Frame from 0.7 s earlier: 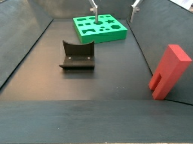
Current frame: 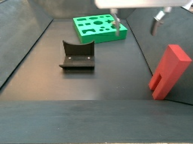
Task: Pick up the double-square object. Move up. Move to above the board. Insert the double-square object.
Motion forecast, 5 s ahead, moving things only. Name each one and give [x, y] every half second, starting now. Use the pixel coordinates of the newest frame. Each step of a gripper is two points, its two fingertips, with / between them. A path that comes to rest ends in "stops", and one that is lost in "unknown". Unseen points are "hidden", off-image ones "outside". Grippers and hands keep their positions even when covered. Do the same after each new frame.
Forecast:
red double-square peg: [169, 72] [169, 72] [169, 72] [170, 72] [172, 72] [173, 73] [174, 70] [178, 58] [171, 39] [164, 26] [145, 16]
gripper: [120, 35]/[150, 35] [142, 35]/[176, 35] [166, 52]/outside [165, 64]/outside [171, 62]/[186, 63] [170, 64]/[185, 65] [170, 61]/[185, 62] [176, 48]/[192, 48] [170, 24]/[187, 26] [161, 2]/[179, 3] outside

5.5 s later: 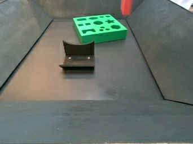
red double-square peg: [127, 7] hidden hidden hidden hidden hidden [91, 1] [87, 3] [82, 6] [80, 8] [80, 9]

